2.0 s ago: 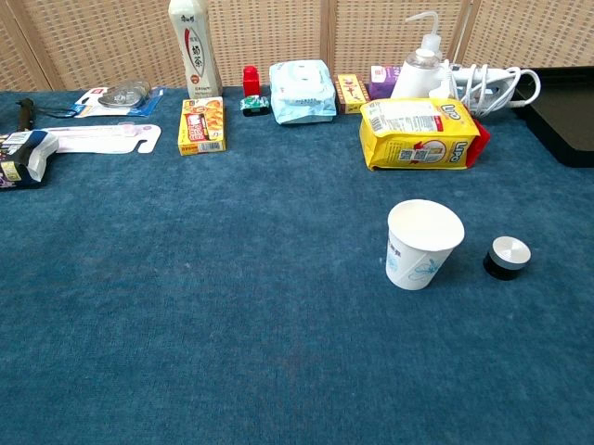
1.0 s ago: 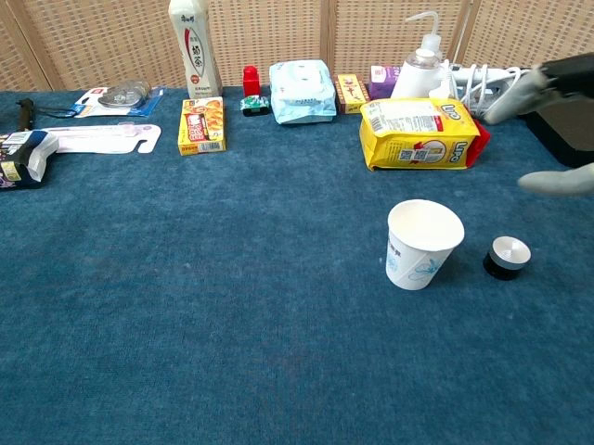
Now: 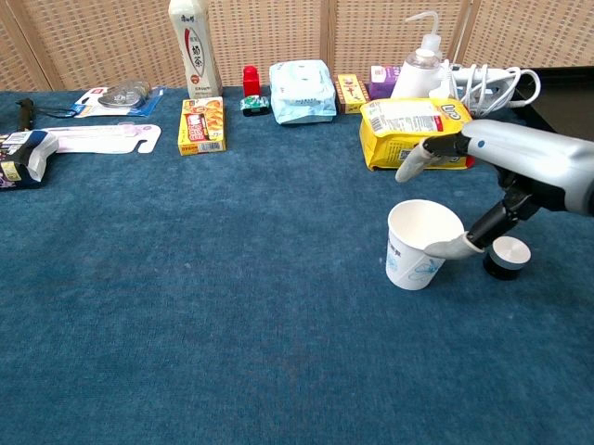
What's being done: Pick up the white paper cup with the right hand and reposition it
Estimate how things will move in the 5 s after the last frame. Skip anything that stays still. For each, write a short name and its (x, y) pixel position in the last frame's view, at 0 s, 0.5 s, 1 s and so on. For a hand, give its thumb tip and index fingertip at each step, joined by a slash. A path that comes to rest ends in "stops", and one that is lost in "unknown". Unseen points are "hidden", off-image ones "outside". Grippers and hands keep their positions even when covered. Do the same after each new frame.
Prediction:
white paper cup: (421, 244) (421, 244) (424, 246) (426, 247) (423, 241) (405, 228) (403, 229) (413, 236) stops
right robot hand: (426, 250)/(398, 179) (417, 267)/(394, 199) (415, 273)/(394, 215) (415, 267)/(406, 221) (408, 255)/(407, 211) (392, 234)/(397, 190) (395, 230)/(397, 186) (409, 237)/(400, 189) (405, 236)/(387, 183) (410, 253)/(381, 200) (404, 260)/(381, 212)

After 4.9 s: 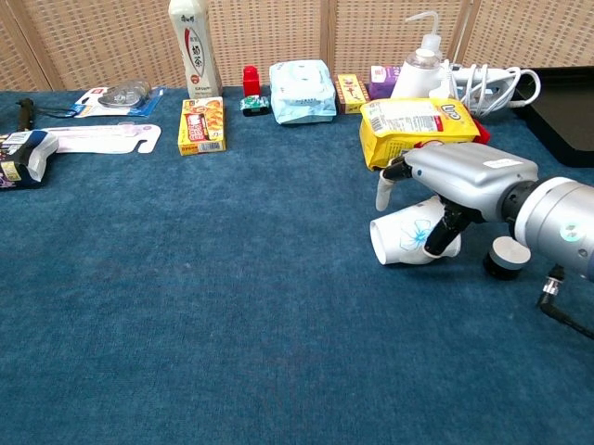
white paper cup: (416, 233) (419, 235) (418, 221) (423, 206) (446, 205) (480, 214) (505, 223) (521, 233) (538, 245) (540, 250) (539, 250)
right robot hand: (405, 259)/(380, 210) (401, 263)/(386, 222) (394, 243)/(389, 201) (401, 208)/(403, 173) (426, 200)/(433, 166) (461, 210)/(468, 173) (487, 218)/(494, 179) (510, 227)/(511, 185) (537, 232)/(522, 181) (554, 199)/(536, 154) (587, 175)/(578, 131)

